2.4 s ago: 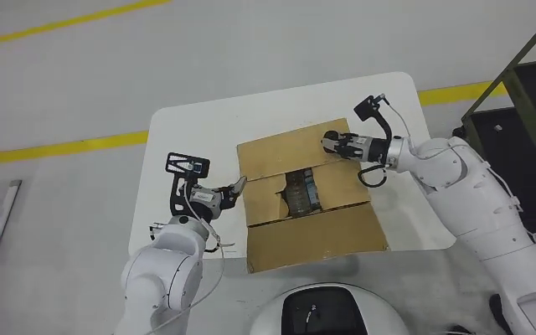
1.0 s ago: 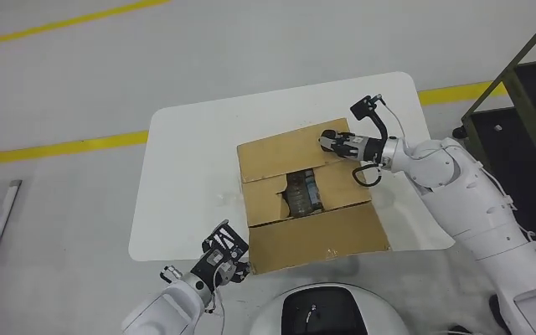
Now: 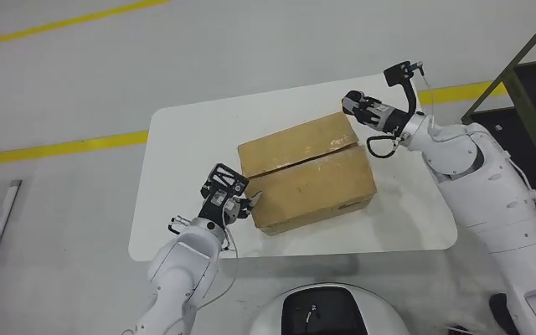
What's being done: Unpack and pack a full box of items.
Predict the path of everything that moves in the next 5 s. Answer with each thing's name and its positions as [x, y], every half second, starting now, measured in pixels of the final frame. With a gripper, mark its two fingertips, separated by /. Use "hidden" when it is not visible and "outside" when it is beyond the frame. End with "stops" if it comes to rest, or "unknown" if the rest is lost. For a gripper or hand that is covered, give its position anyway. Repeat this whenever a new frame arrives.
clear packing tape strip: hidden hidden [234, 198] [234, 198] [236, 194] [237, 185] [237, 175] [239, 168] [240, 159] [253, 149] [283, 177]
robot's left gripper: [212, 166]/[262, 195] [212, 168]/[260, 196] [195, 167]/[246, 191] [203, 190]/[251, 211] [218, 186]/[262, 211] [216, 177]/[260, 199] [216, 168]/[245, 179] [198, 162]/[242, 174] [204, 149]/[259, 166] [226, 131]/[281, 156] [254, 125]/[309, 157]
robot's right gripper: [341, 101]/[342, 101] [319, 129]/[319, 128] [317, 136]/[317, 136] [316, 138]/[316, 138] [315, 140]/[315, 140] [313, 141]/[313, 141] [312, 141]/[312, 140] [311, 140]/[312, 140] [312, 139]/[312, 139] [324, 124]/[324, 124] [369, 91]/[378, 92]

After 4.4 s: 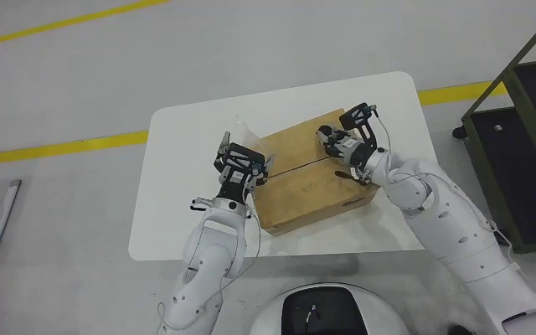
clear packing tape strip: [246, 142] [282, 177] [286, 180] [286, 180] [286, 180] [286, 180] [288, 178] [290, 164] [290, 164] [288, 164] [287, 160]
robot's left gripper: [221, 133]/[276, 157] [253, 127]/[307, 158] [212, 138]/[272, 164] [181, 169]/[243, 189] [181, 169]/[243, 189] [181, 169]/[243, 189] [181, 169]/[243, 189] [181, 169]/[243, 189] [180, 169]/[243, 189] [177, 170]/[239, 189] [175, 170]/[238, 188]
robot's right gripper: [317, 133]/[317, 133] [370, 92]/[374, 91] [359, 110]/[366, 113] [350, 145]/[355, 136] [328, 188]/[344, 164] [328, 187]/[330, 184] [326, 182]/[326, 181] [337, 145]/[338, 145] [338, 144]/[338, 143] [327, 144]/[327, 143] [326, 151]/[326, 150]

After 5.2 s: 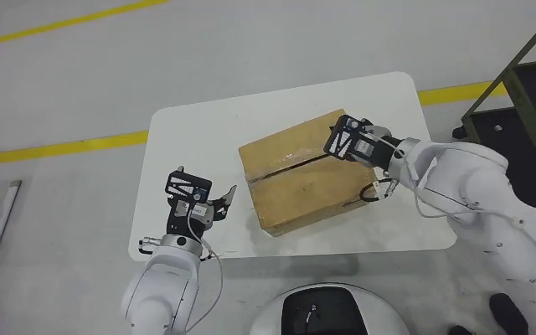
clear packing tape strip: [287, 158] [285, 160] [283, 161] [281, 162] [280, 164] [279, 166] [277, 170] [276, 175] stops
robot's right gripper: [332, 130]/[332, 129] [318, 130]/[318, 129] [313, 134]/[314, 133] [303, 138]/[303, 137] [293, 129]/[293, 129] [286, 131]/[286, 130] [279, 151]/[278, 149] [328, 183]/[324, 133] [351, 196]/[370, 133] [341, 201]/[371, 136] [333, 190]/[349, 132]

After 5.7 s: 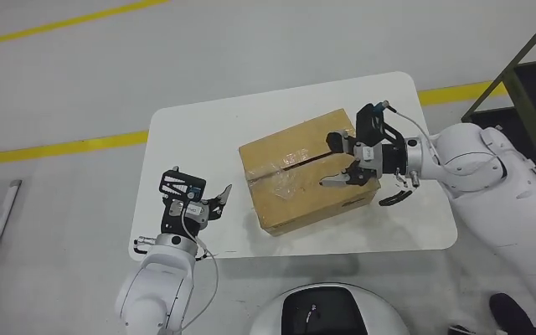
clear packing tape strip: [275, 178] [275, 178] [275, 178] [277, 180] [282, 177] [282, 173] [280, 173] [279, 174] [277, 177] [274, 183] [271, 189]
robot's right gripper: [322, 187]/[329, 139] [310, 177]/[314, 148] [297, 174]/[300, 159] [288, 176]/[289, 169] [295, 173]/[295, 173] [305, 157]/[305, 156] [307, 165]/[307, 164] [311, 219]/[299, 176] [336, 233]/[314, 177] [357, 227]/[337, 168] [351, 210]/[338, 150]

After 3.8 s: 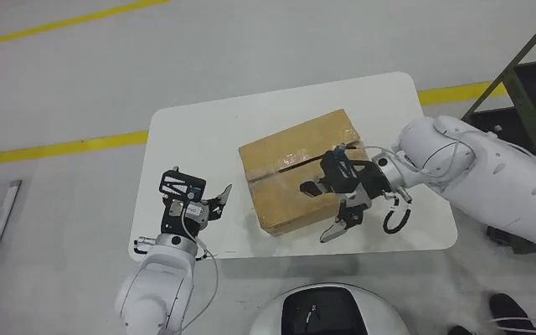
clear packing tape strip: [278, 175] [275, 181] [272, 187] [271, 189] [271, 189] [271, 189] [269, 189] [268, 188] [271, 180] [273, 172] [273, 166]
robot's right gripper: [325, 243]/[302, 186] [347, 230]/[325, 172] [361, 215]/[345, 150] [347, 189]/[333, 158] [311, 182]/[321, 152] [283, 180]/[293, 155] [272, 178]/[280, 156] [274, 189]/[281, 165] [281, 157]/[281, 156] [274, 148]/[275, 148] [275, 148]/[275, 148]

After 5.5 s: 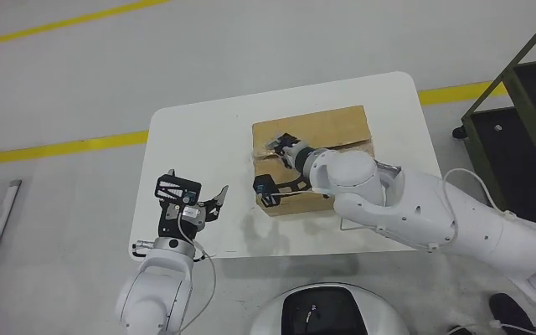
clear packing tape strip: [271, 150] [279, 157] [284, 161] [288, 162] [288, 162] [284, 162] [281, 160] [289, 150] [292, 150] stops
robot's right gripper: [278, 150]/[271, 134] [298, 162]/[279, 114] [325, 161]/[314, 106] [339, 157]/[362, 99] [325, 173]/[342, 116] [297, 174]/[314, 127] [286, 161]/[292, 144] [290, 136]/[290, 134] [292, 148]/[289, 104] [317, 141]/[321, 82] [319, 157]/[330, 101]

